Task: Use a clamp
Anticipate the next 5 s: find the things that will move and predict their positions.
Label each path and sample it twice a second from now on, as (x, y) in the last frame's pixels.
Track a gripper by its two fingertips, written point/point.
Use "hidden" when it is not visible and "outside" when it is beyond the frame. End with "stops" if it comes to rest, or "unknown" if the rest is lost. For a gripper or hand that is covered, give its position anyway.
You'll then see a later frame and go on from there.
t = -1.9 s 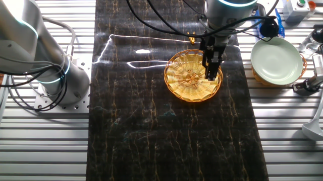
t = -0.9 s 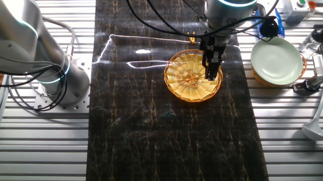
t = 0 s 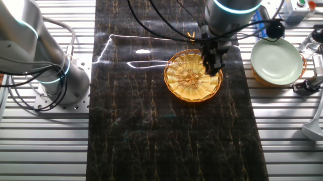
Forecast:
gripper: (203, 59)/(208, 73) (205, 65)/(205, 66) (208, 62)/(208, 62) (209, 61)/(209, 61) (209, 61)/(209, 61) (208, 61)/(208, 61) (208, 62)/(208, 62) (208, 59)/(208, 59) (203, 33)/(203, 33) stops

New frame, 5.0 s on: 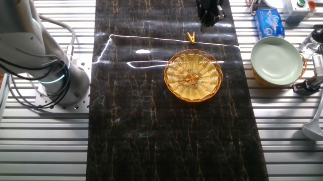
gripper: (202, 33)/(202, 33) (202, 32)/(202, 32) (202, 32)/(202, 32) (202, 32)/(202, 32) (201, 25)/(201, 25) (199, 9)/(199, 9) (194, 9)/(194, 9) (191, 11)/(195, 13) (188, 20)/(193, 21) (187, 24)/(196, 25) (190, 26)/(199, 26)

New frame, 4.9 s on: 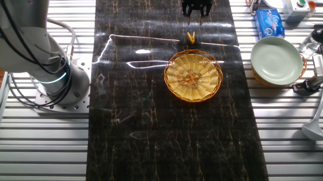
gripper: (190, 25)/(199, 26) (190, 26)/(199, 26) (190, 26)/(199, 26) (188, 26)/(202, 26) (187, 29)/(201, 28) (186, 32)/(199, 32) (184, 34)/(197, 33) (184, 35)/(197, 35) (186, 36)/(195, 36) stops

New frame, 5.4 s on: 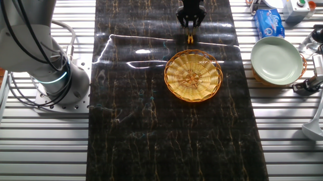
yellow clothespin: (190, 38) (191, 36) (191, 34) (192, 35) (191, 36) (192, 37) (194, 39) (196, 40) (197, 42) (198, 44) (198, 45)
gripper: (189, 36)/(192, 35) (190, 33)/(193, 33) (190, 32)/(193, 32) (190, 33)/(193, 33) (191, 34)/(194, 34) (191, 34)/(194, 34) (194, 35)/(196, 35) (198, 36)/(200, 37) (198, 39)/(201, 39) (200, 41)/(202, 41) (200, 41)/(203, 42)

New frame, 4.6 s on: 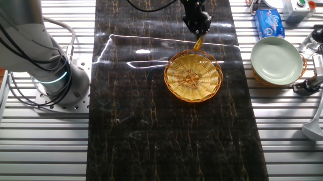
round wicker basket: (193, 76) (193, 76) (193, 76) (194, 77) (194, 78) (194, 78) (197, 78) (201, 77) stops
gripper: (200, 41)/(202, 41) (200, 41)/(202, 42) (200, 42)/(202, 42) (200, 43)/(202, 44) (200, 44)/(202, 45) (200, 45)/(202, 46) (200, 45)/(202, 46) (199, 45)/(203, 46) (196, 41)/(206, 47) (197, 31)/(206, 38) (204, 23)/(206, 27)

